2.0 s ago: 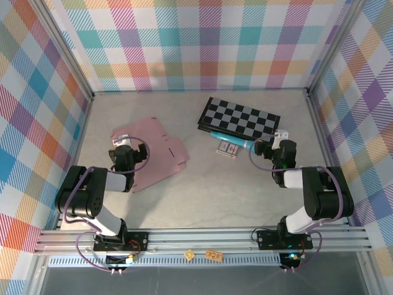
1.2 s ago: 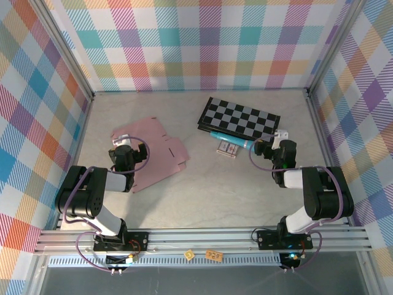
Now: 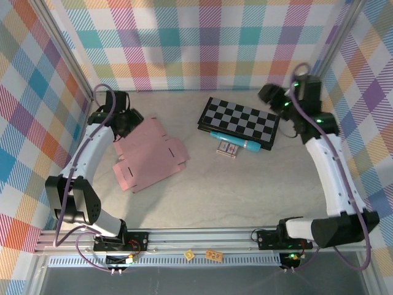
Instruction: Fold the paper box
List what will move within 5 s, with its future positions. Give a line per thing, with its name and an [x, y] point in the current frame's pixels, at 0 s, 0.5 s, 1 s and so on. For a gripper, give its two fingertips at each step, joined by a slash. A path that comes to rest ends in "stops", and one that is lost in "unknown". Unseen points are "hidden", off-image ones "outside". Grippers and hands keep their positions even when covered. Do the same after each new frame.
pink flat paper box: [148, 154] [148, 154] [163, 152] [167, 150] [167, 150] [168, 151] [170, 153] [172, 156] [173, 157] stops
robot's left gripper: [128, 128]/[137, 119] [135, 158]/[142, 154] [157, 162]/[163, 159] [153, 146]/[161, 139] [128, 159]/[134, 153] [135, 160]/[141, 154] [147, 169]/[153, 162] [151, 173]/[156, 168] [149, 176]/[156, 172] [149, 176]/[157, 173] [154, 175]/[161, 172]
robot's right gripper: [262, 92]/[272, 100] [211, 141]/[220, 148] [204, 152]/[213, 161] [202, 153]/[210, 162] [200, 154]/[206, 163] [195, 151]/[201, 160] [191, 148]/[199, 156] [193, 156]/[201, 162] stops

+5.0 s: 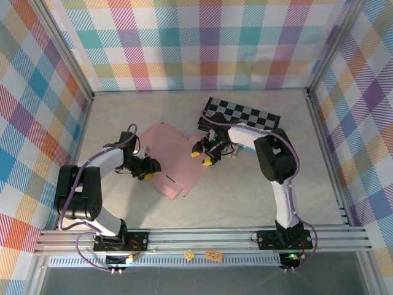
pink flat paper box: [173, 159] [172, 159] [172, 158] [172, 158] [172, 158] [172, 157] [172, 153] [170, 144] [169, 134] [168, 130] [169, 128]
robot's left gripper: [154, 176]/[161, 172] [148, 184]/[157, 180] [150, 184]/[159, 179] [155, 184]/[162, 178] [156, 179]/[163, 174] [155, 181]/[162, 175] [159, 176]/[159, 176] [155, 150]/[155, 150] [155, 136]/[155, 136] stops
robot's right gripper: [193, 157]/[202, 163] [193, 154]/[202, 160] [193, 154]/[202, 160] [194, 154]/[202, 160] [194, 154]/[203, 160] [195, 153]/[204, 159] [195, 153]/[204, 159] [198, 127]/[207, 136] [198, 130]/[204, 146] [191, 127]/[193, 137] [187, 128]/[187, 130]

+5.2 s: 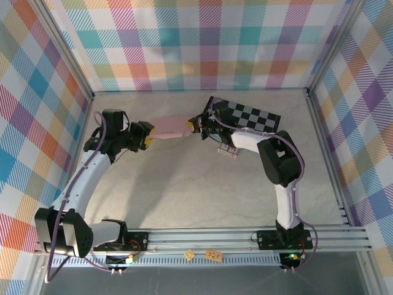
pink flat paper box: [170, 127] [171, 119] [175, 120] [184, 139] [196, 150] [196, 155] [196, 159] [198, 163] [201, 164] stops
robot's left gripper: [152, 138]/[154, 130] [130, 112]/[137, 100] [134, 109]/[144, 101] [153, 133]/[166, 134] [164, 135]/[177, 142] [177, 137]/[182, 140] [176, 143]/[176, 143] [175, 149]/[175, 149] stops
robot's right gripper: [186, 124]/[186, 124] [184, 91]/[184, 92] [197, 90]/[197, 90] [200, 114]/[200, 114] [201, 116]/[201, 116] [201, 120]/[201, 121] [203, 115]/[213, 131] [206, 124]/[214, 141] [202, 124]/[206, 138] [200, 127]/[202, 135] [200, 131]/[200, 131]

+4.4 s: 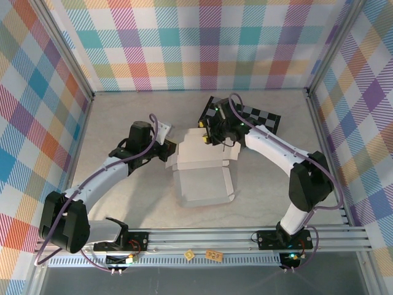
pink flat paper box: [203, 165] [202, 164] [201, 162] [201, 161] [200, 161] [200, 161] [200, 161] [198, 159] [190, 158] stops
robot's left gripper: [176, 145]/[176, 145] [175, 146]/[176, 146] [161, 139]/[170, 140] [166, 132]/[172, 122] [169, 139]/[176, 128] [175, 135]/[179, 129] [167, 131]/[175, 121] [153, 163]/[159, 158] [134, 146]/[138, 141] [138, 150]/[141, 147] [142, 157]/[144, 155]
robot's right gripper: [201, 126]/[203, 136] [201, 131]/[201, 132] [199, 130]/[199, 130] [194, 127]/[194, 127] [194, 126]/[194, 126] [194, 126]/[194, 127] [194, 127]/[194, 127] [193, 126]/[194, 126] [176, 131]/[176, 131] [172, 136]/[172, 137] [174, 143]/[174, 143]

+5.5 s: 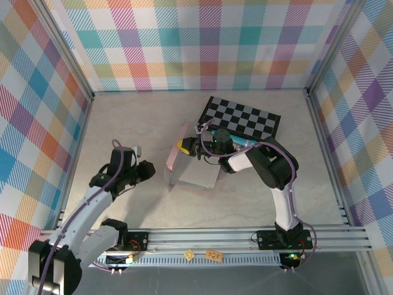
pink flat paper box: [192, 159] [192, 157] [193, 156] [195, 154] [196, 152] [195, 150] [193, 149] [193, 149] [192, 148] stops
robot's left gripper: [151, 170]/[153, 169] [161, 179]/[166, 179] [165, 175]/[171, 175] [169, 169]/[174, 170] [171, 166]/[176, 166] [168, 161]/[173, 161] [165, 158]/[168, 158] [164, 158]/[168, 158] [166, 154]/[171, 154] [167, 149]/[170, 149] [168, 145]/[170, 145]
robot's right gripper: [178, 144]/[178, 144] [178, 141]/[178, 142] [179, 140]/[179, 140] [180, 138]/[180, 138] [180, 135]/[180, 136] [179, 132]/[179, 132] [177, 131]/[177, 131] [177, 131]/[177, 131] [178, 131]/[178, 131] [180, 128]/[180, 128] [182, 126]/[182, 126]

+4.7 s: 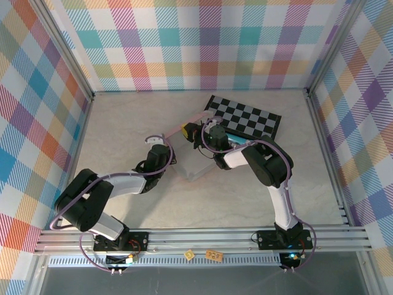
pink flat paper box: [192, 146] [191, 146] [191, 146] [189, 144] [186, 140] [183, 135] [182, 138] [185, 146] [188, 148] [189, 146] [190, 145]
robot's left gripper: [168, 147]/[168, 147] [167, 144]/[170, 144] [168, 142]/[168, 142] [162, 149]/[168, 147] [163, 147]/[163, 147] [154, 141]/[154, 141] [153, 146]/[153, 146] [157, 151]/[158, 151] [160, 147]/[160, 147] [161, 146]/[162, 146] [162, 143]/[162, 143]
robot's right gripper: [181, 127]/[181, 127] [183, 126]/[183, 126] [183, 125]/[183, 125] [180, 129]/[180, 129] [180, 128]/[180, 131] [185, 99]/[191, 115] [196, 104]/[208, 114] [193, 111]/[206, 116] [199, 115]/[212, 119] [199, 117]/[207, 120] [198, 111]/[209, 117]

